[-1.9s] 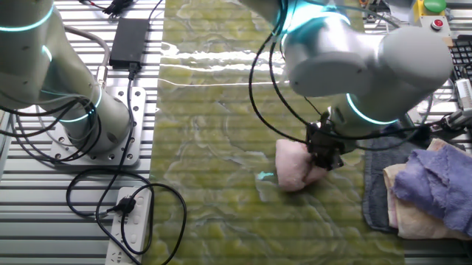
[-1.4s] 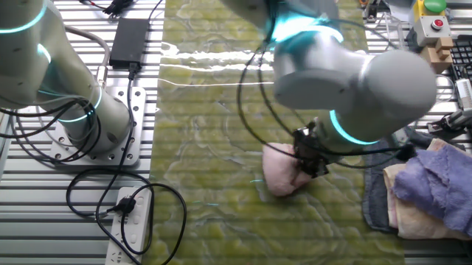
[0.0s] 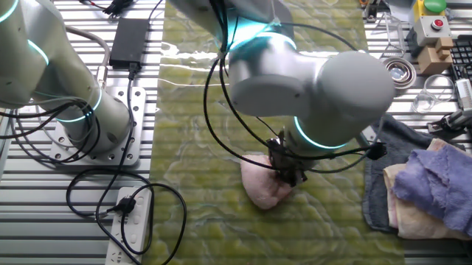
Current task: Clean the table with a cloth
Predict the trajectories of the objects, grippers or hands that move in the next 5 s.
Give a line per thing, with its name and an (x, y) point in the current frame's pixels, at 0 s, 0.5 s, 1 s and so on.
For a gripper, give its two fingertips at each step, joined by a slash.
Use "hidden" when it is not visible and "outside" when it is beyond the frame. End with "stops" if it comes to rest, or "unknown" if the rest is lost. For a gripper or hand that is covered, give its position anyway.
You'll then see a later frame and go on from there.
pink cloth: (265, 181) (277, 188) (294, 194) (303, 189) (305, 175) (306, 160) (307, 140) (307, 127) (311, 139) (315, 158) (315, 152)
gripper: (275, 172)/(276, 175) (290, 183)/(292, 186) (306, 191)/(307, 194) (316, 187)/(317, 189) (315, 166)/(316, 169) (317, 149)/(318, 151) (317, 129)/(317, 132) (318, 121)/(318, 123) (326, 141)/(327, 143) (327, 158)/(329, 160) (321, 142)/(323, 144)

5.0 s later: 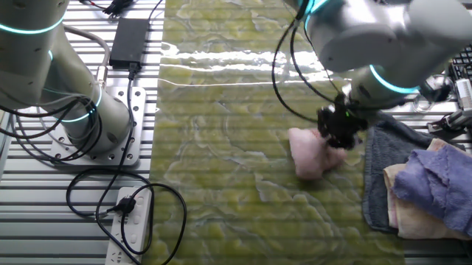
pink cloth: (315, 152) (311, 134) (311, 129) (311, 129) (311, 126) (308, 112) (296, 107) (284, 102) (278, 101) (278, 101) (278, 105)
gripper: (320, 136)/(322, 138) (320, 124)/(321, 126) (320, 122)/(320, 124) (319, 122)/(320, 124) (318, 115)/(320, 117) (314, 100)/(315, 102) (303, 98)/(304, 100) (289, 92)/(289, 94) (286, 93)/(287, 95) (286, 93)/(286, 95) (285, 102)/(286, 104)

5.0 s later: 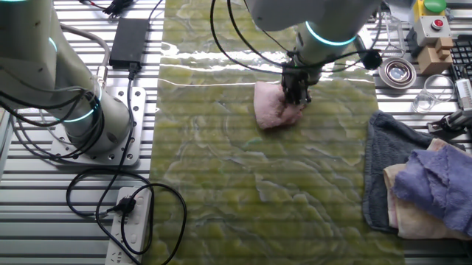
pink cloth: (278, 105) (276, 118) (275, 134) (266, 137) (250, 134) (240, 131) (239, 130) (240, 131) (240, 131) (240, 131) (241, 123)
gripper: (285, 102)/(286, 104) (285, 123)/(287, 125) (283, 138)/(284, 140) (271, 136)/(273, 138) (253, 130)/(254, 132) (246, 125)/(246, 127) stops

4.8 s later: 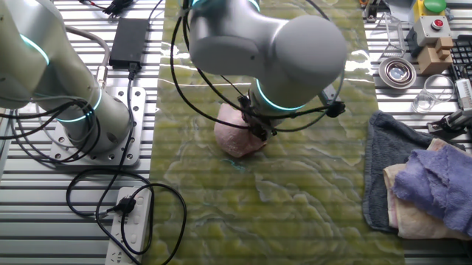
pink cloth: (240, 131) (242, 110) (245, 87) (250, 67) (259, 84) (264, 93) (258, 75) (251, 58) (248, 51) (251, 56) (251, 56)
gripper: (248, 125)/(249, 128) (249, 114)/(250, 116) (256, 75)/(257, 77) (261, 60)/(262, 63) (271, 81)/(272, 83) (272, 84)/(273, 86) (267, 64)/(269, 65) (258, 48)/(259, 50) (252, 38)/(254, 46) (252, 28)/(254, 51) (259, 41)/(263, 59)

